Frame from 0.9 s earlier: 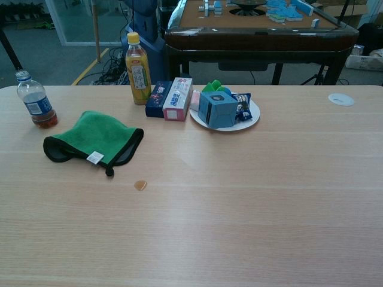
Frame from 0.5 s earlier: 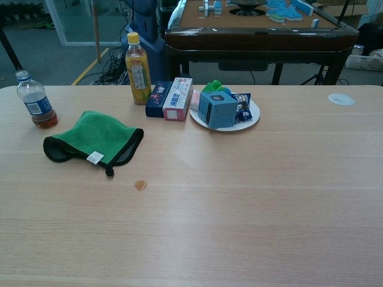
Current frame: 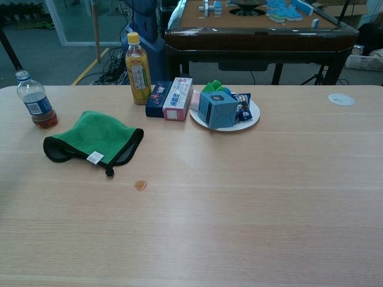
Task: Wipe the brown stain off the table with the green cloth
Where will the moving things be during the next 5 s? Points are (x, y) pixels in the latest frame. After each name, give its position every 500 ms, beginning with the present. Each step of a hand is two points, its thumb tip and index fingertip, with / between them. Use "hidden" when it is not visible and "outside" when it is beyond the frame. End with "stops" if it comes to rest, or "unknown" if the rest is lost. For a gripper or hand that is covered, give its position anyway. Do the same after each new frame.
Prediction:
green cloth: (95, 139) (95, 139) (95, 139) (95, 139) (92, 143) (96, 145) (102, 166) (126, 184) (136, 184) (112, 177) (129, 182)
five-fingered robot hand: outside (40, 149)/(70, 99) (80, 149)/(104, 107) (84, 144)/(104, 108) (87, 143)/(96, 118) (93, 142)/(95, 121) (98, 161)/(102, 138) (123, 179)/(129, 155) (132, 181)/(140, 159) (110, 175)/(118, 154) (127, 179)/(136, 158)

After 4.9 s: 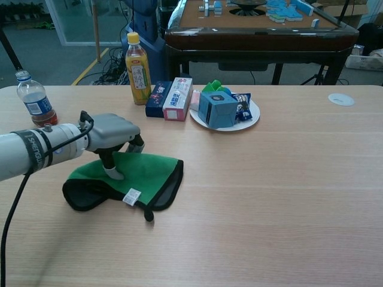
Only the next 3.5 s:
green cloth: (126, 181) (142, 184) (96, 154) (102, 128) (109, 140) stops
five-fingered robot hand: (123, 178)/(133, 157) (140, 182)/(150, 161) (94, 148)/(102, 129) (97, 121)/(104, 101) (101, 121)/(119, 76) (49, 131)/(70, 74) outside outside

